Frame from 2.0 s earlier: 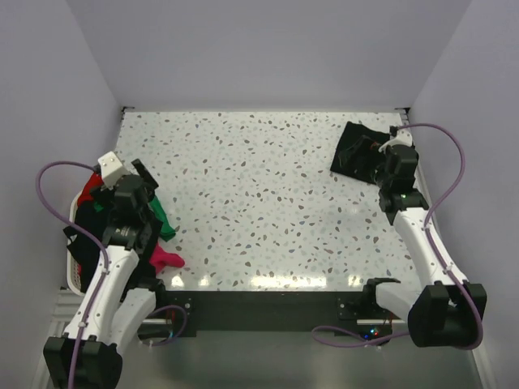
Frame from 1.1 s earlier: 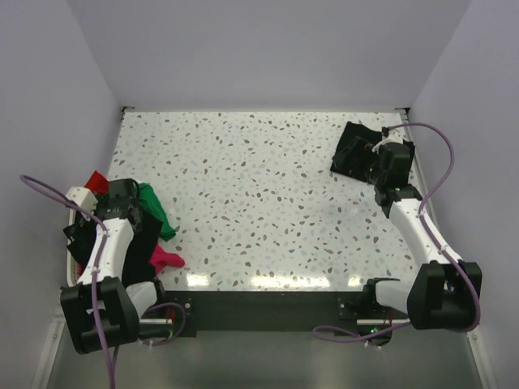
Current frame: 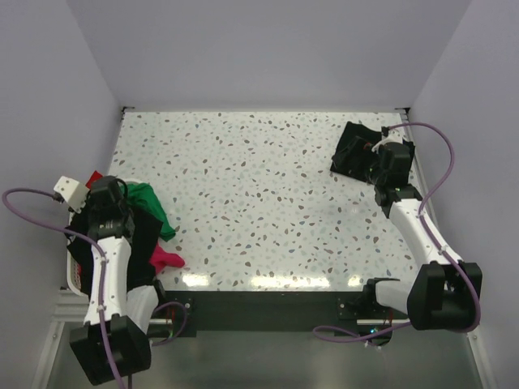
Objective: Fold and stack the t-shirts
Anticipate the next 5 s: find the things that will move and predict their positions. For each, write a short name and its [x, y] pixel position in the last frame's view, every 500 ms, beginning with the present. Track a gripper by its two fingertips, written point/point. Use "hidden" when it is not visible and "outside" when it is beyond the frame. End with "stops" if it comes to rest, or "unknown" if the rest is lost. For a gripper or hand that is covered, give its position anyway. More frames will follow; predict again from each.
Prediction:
black t-shirt: [114, 241] [126, 215] [189, 162] [261, 184] [268, 186] [268, 186] [268, 186] [268, 186] [272, 175] [263, 160] [260, 179]
robot's left gripper: [88, 213]/[89, 212] [106, 150]/[107, 149] [199, 76]/[200, 76] [255, 116]/[272, 120] [217, 179]/[240, 179] [204, 200]/[229, 200] [202, 212]/[226, 213] [219, 207]/[219, 207] [214, 158]/[214, 158] [175, 109]/[175, 109] [213, 100]/[232, 104]
robot's right gripper: [334, 157]/[355, 166] [335, 157]/[357, 166] [336, 157]/[358, 166] [331, 157]/[354, 165] [309, 164]/[330, 170] [285, 146]/[307, 146] [267, 153]/[287, 147] [279, 155]/[280, 155] [302, 140]/[302, 140] [336, 146]/[336, 146] [328, 176]/[328, 176]

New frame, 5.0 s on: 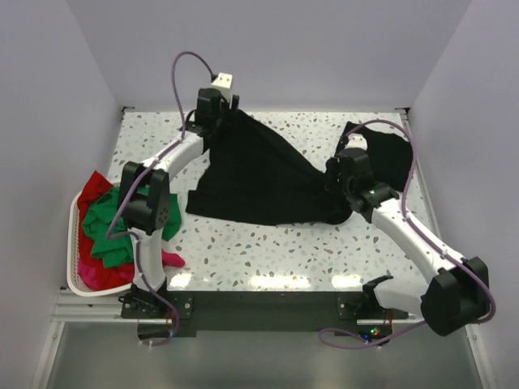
robot's left gripper: [212, 107]/[233, 112] [190, 151]/[210, 152] [185, 180]/[197, 181] [189, 188]/[200, 188] [188, 189]/[199, 189] [190, 191]/[199, 191] [195, 192]/[195, 192] [180, 171]/[180, 171] [160, 165]/[160, 165] stops
robot's right gripper: [328, 177]/[328, 177] [324, 178]/[325, 178] [321, 178]/[321, 178] [320, 177]/[320, 177] [319, 177]/[319, 177] [318, 177]/[319, 177] [318, 177]/[319, 177] [321, 177]/[322, 177] [333, 180]/[342, 182] [338, 184]/[349, 188] [338, 180]/[348, 185]

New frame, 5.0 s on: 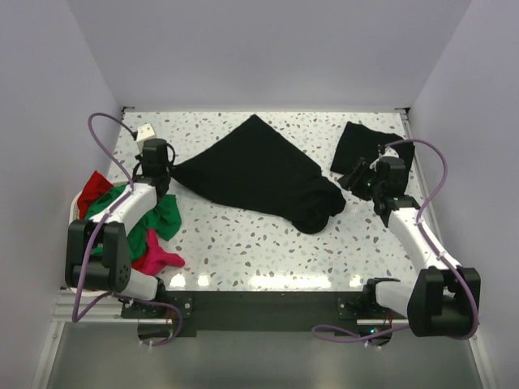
black t-shirt: [261, 173] [261, 173] [261, 173] [264, 172] [277, 163] [264, 168] [260, 179] [267, 171] [274, 155] [275, 167] [272, 190]
robot's left gripper: [159, 164]/[159, 164] [160, 162]/[160, 162] [160, 162]/[160, 162] [161, 162]/[161, 162] [149, 134]/[149, 134] [90, 92]/[90, 92] [153, 74]/[153, 74] [146, 72]/[146, 72] [76, 62]/[76, 62] [138, 50]/[138, 50] [168, 104]/[192, 101]
robot's right gripper: [339, 180]/[349, 185] [335, 183]/[342, 190] [333, 181]/[336, 184] [338, 181]/[338, 181] [365, 132]/[365, 132] [428, 125]/[428, 125] [387, 83]/[387, 83] [398, 73]/[398, 73] [482, 73]/[483, 73] [420, 46]/[420, 46] [350, 95]/[374, 103]

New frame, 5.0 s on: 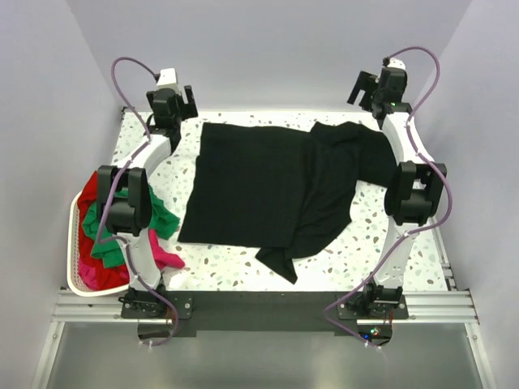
black t-shirt: [272, 190] [271, 189] [271, 188] [270, 186] [275, 185] [279, 185] [279, 185] [279, 185] [282, 176] [288, 173] [288, 173]
robot's left gripper: [167, 105]/[191, 102] [200, 135]/[224, 134] [200, 180]/[224, 179] [197, 171]/[220, 168] [198, 161]/[221, 157] [204, 154]/[225, 151] [195, 151]/[220, 149] [195, 177]/[219, 174] [202, 163]/[226, 160] [215, 153]/[238, 152] [179, 147]/[203, 142]
robot's right gripper: [351, 95]/[375, 103] [319, 126]/[344, 131] [307, 200]/[330, 205] [311, 201]/[335, 209] [325, 193]/[348, 204] [334, 191]/[356, 203] [312, 195]/[336, 202] [306, 209]/[330, 215] [311, 196]/[335, 203] [323, 193]/[346, 202] [322, 193]/[346, 202]

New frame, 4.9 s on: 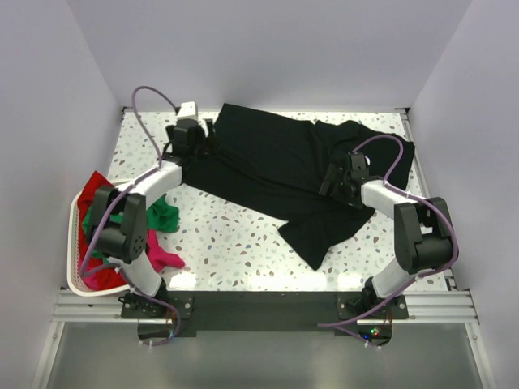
black t-shirt: [288, 173] [288, 173] [288, 173] [288, 173] [288, 173] [288, 173] [288, 173] [288, 173] [286, 175] [284, 176] [277, 180]
robot's left gripper: [187, 143]/[212, 139] [172, 172]/[188, 168] [174, 179]/[189, 176] [178, 184]/[187, 182] [184, 182]/[184, 182] [183, 178]/[183, 178] [184, 175]/[184, 175] [183, 175]/[183, 175] [182, 174]/[182, 174] [175, 174]/[175, 174] [164, 183]/[164, 183]
robot's right gripper: [323, 193]/[346, 202] [321, 192]/[344, 201] [319, 192]/[342, 201] [319, 193]/[342, 202] [306, 194]/[329, 199] [307, 242]/[324, 244] [307, 268]/[323, 270] [313, 267]/[324, 270] [313, 266]/[313, 266] [313, 263]/[313, 263] [312, 269]/[312, 269]

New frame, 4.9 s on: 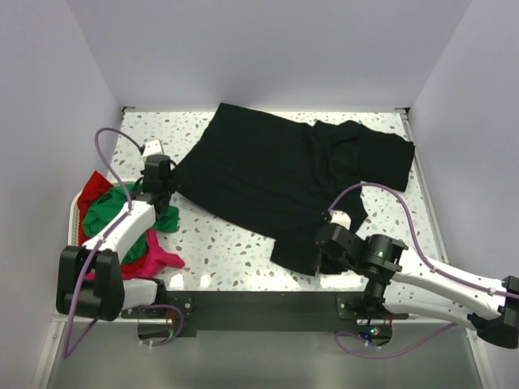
black t-shirt: [278, 180] [274, 182] [276, 176] [277, 169] [277, 164] stops
robot's left gripper: [166, 181]/[166, 181] [166, 186]/[166, 186] [174, 173]/[174, 173] [179, 157]/[179, 157] [186, 144]/[186, 144] [178, 142]/[199, 139] [189, 166]/[212, 163] [192, 167]/[214, 163] [190, 164]/[213, 160] stops
robot's right gripper: [314, 267]/[314, 267] [316, 251]/[316, 251] [331, 213]/[331, 213] [340, 196]/[340, 196] [346, 185]/[346, 185] [339, 171]/[353, 175] [339, 196]/[360, 202] [337, 222]/[351, 226] [338, 225]/[346, 228] [346, 226]/[347, 226] [344, 223]/[359, 227]

